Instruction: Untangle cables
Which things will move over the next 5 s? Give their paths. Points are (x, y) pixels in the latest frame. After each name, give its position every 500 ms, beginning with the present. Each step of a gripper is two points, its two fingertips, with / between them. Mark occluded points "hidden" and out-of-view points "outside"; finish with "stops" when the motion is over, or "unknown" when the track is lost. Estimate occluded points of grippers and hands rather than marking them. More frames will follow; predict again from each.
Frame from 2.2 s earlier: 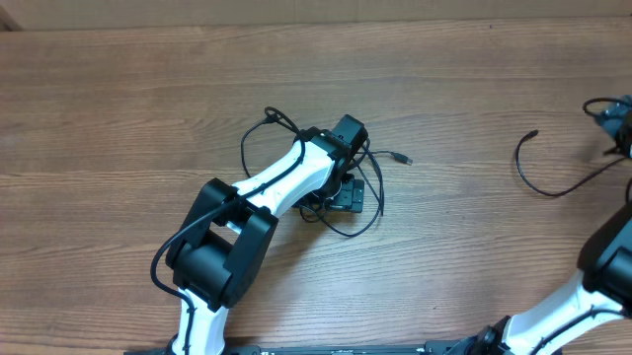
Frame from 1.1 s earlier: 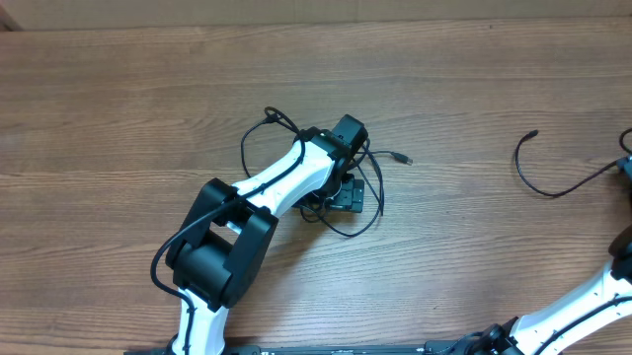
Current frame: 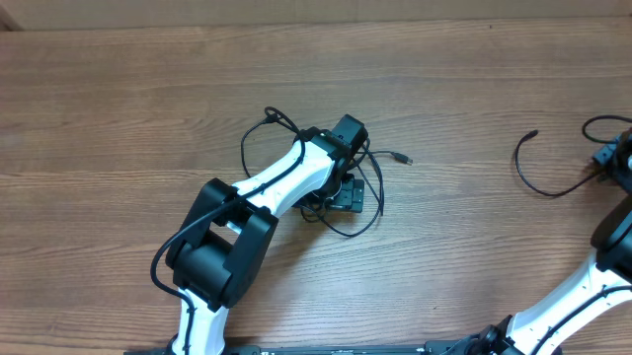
black cable with small plug: (568, 181) (587, 219) (581, 213) (575, 207) stops
robot's left gripper: (307, 204)/(351, 207) (307, 204)/(351, 207) (307, 204)/(351, 207) (307, 204)/(351, 207) (307, 204)/(351, 207) (307, 204)/(351, 207) (311, 198)/(355, 200) (311, 198)/(355, 200) (311, 198)/(355, 200) (312, 198)/(355, 200) (319, 185)/(363, 187)
robot's right gripper: (613, 162)/outside outside outside outside (561, 135)/(594, 181) (450, 145)/(494, 178) (458, 174)/(506, 213) (483, 208)/(525, 251) (475, 209)/(517, 252) (445, 202)/(482, 244) (417, 225)/(454, 258)

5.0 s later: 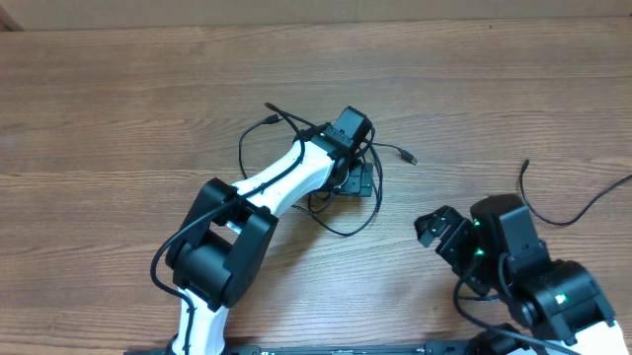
long black cable: (336, 164) (330, 162) (315, 165) (310, 181) (309, 181) (309, 181) (309, 181) (306, 178) (302, 176) (331, 151) (350, 143)
black cable with silver USB plug: (313, 177) (311, 177) (305, 177) (300, 176) (298, 175) (298, 175) (298, 174) (296, 173) (294, 171) (299, 173) (300, 173)
robot's left gripper: (319, 185)/(363, 187) (309, 191)/(353, 194) (295, 137)/(344, 139) (243, 119)/(304, 123) (228, 143)/(289, 144) (182, 161)/(247, 153) (131, 225)/(197, 202) (132, 231)/(198, 209) stops
robot's right gripper: (419, 225)/(456, 259) (411, 229)/(446, 263) (408, 227)/(443, 261) (400, 219)/(436, 253) (397, 221)/(433, 252) (356, 208)/(393, 216) (335, 197)/(351, 211) (321, 201)/(335, 218) (319, 192)/(319, 192) (346, 119)/(346, 119) (353, 113)/(353, 113)

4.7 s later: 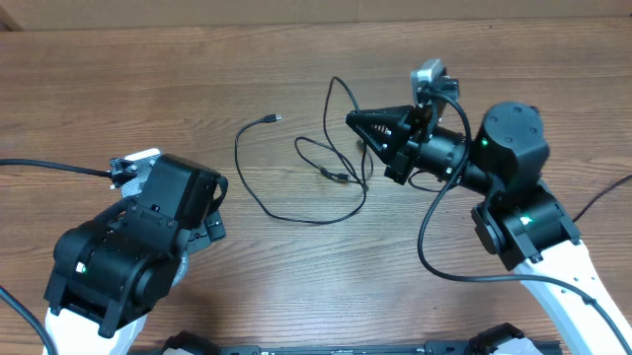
long black cable: (346, 138) (354, 148) (401, 137) (429, 107) (429, 92) (424, 123) (421, 130) (498, 111) (580, 93) (585, 100) (558, 99)
robot's right gripper: (351, 116)/(351, 116) (351, 123)/(351, 123) (435, 83)/(435, 83) (463, 60)/(463, 60) (463, 63)/(463, 63) (467, 84)/(467, 84) (467, 89)/(467, 89) (553, 58)/(553, 58) outside (607, 97)/(607, 97) (613, 30)/outside

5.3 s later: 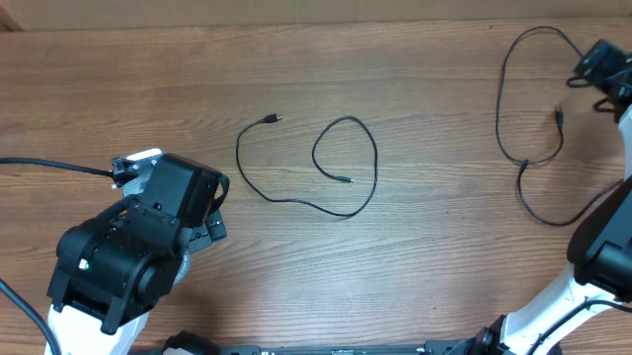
long black cable: (538, 93) (538, 93) (561, 77) (573, 87) stops
robot's right gripper: (588, 59)/(630, 86) (538, 132)/(561, 172) (578, 125)/(578, 125) outside (562, 57)/(601, 89) (437, 82)/(475, 106) (407, 142)/(441, 166) (387, 180)/(420, 201) (324, 192)/(354, 223) (315, 194)/(331, 238) (321, 190)/(331, 225)

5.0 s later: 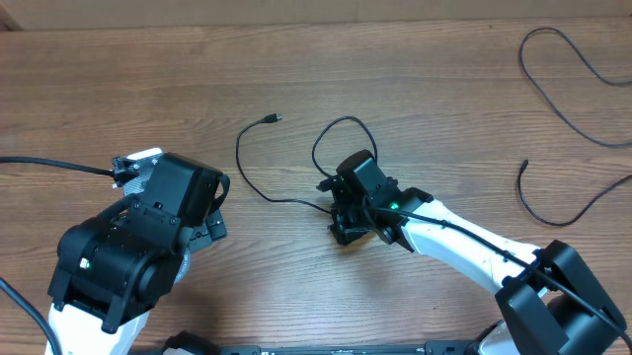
black cable with silver USB plug: (310, 167) (316, 166) (333, 163) (348, 167) (349, 168) (386, 137) (426, 104) (466, 71) (472, 65) (476, 61) (479, 57)
robot's right gripper: (321, 190)/(331, 225) (319, 206)/(319, 206) (400, 88)/(400, 88) (466, 49)/(488, 55) (383, 135)/(420, 137) (388, 145)/(389, 145) outside outside (512, 5)/(524, 7) (477, 46)/(524, 54) (535, 71)/(560, 96)

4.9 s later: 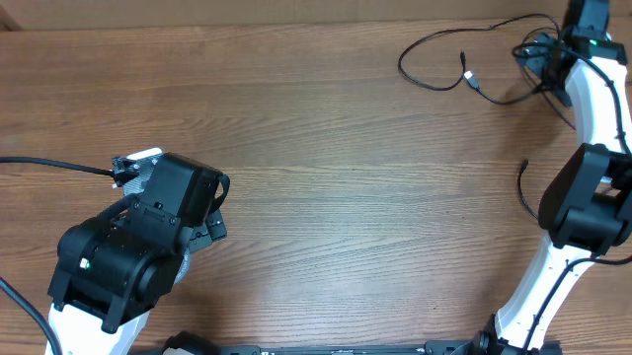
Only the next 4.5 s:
black cable with silver USB plug: (479, 57) (479, 57) (475, 58) (467, 60) (462, 65) (457, 70) stops
robot's right gripper: (533, 61)/(563, 90) (521, 87)/(537, 105) (514, 93)/(514, 93) (488, 99)/(488, 99) (454, 88)/(492, 110) (497, 103)/(552, 130) (520, 140)/(580, 168) (513, 134)/(571, 162) (484, 190)/(539, 214) (460, 222)/(509, 246)

